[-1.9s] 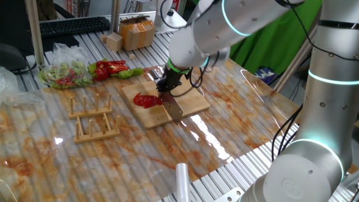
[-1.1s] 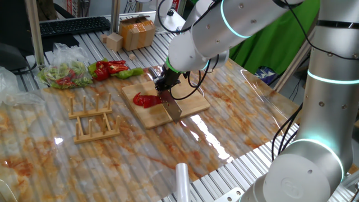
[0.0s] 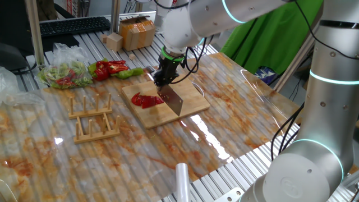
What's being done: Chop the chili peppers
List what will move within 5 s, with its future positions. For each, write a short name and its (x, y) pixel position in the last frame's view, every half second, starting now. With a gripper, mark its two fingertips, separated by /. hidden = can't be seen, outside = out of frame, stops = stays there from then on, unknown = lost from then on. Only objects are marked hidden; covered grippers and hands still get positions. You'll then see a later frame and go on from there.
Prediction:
steel cleaver: (168, 94) (166, 91) (160, 88) (150, 89) (141, 92) (138, 94) (137, 96) (140, 96) (141, 97) (136, 96) (127, 94)
gripper: (158, 90)/(158, 90) (157, 87)/(157, 87) (152, 85)/(152, 85) (141, 85)/(141, 85) (135, 89)/(136, 89) (133, 90)/(134, 90) (132, 91)/(133, 91) (133, 91)/(133, 91) (132, 91)/(132, 91) (132, 91)/(132, 91) (122, 89)/(122, 89)

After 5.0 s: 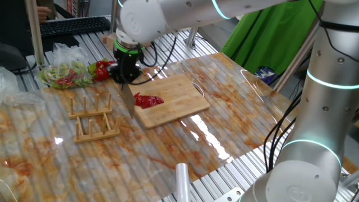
steel cleaver: (127, 94) (121, 95) (113, 98) (109, 103) (106, 106) (106, 109) (107, 112) (108, 114) (109, 118) stops
gripper: (122, 89)/(122, 89) (115, 89)/(115, 89) (109, 92)/(109, 92) (105, 94)/(105, 94) (102, 96)/(102, 96) (103, 100)/(103, 100) (103, 103)/(104, 103) (104, 105)/(105, 105) (105, 108)/(106, 108) (103, 111)/(103, 111) (103, 112)/(103, 112)

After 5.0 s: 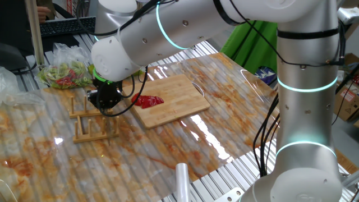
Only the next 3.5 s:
gripper: (103, 112)/(103, 112) (104, 113)/(105, 113) (102, 113)/(107, 113) (102, 110)/(113, 110) (103, 106)/(113, 106) (109, 98)/(119, 98) (120, 93)/(127, 93) (132, 90)/(136, 90)

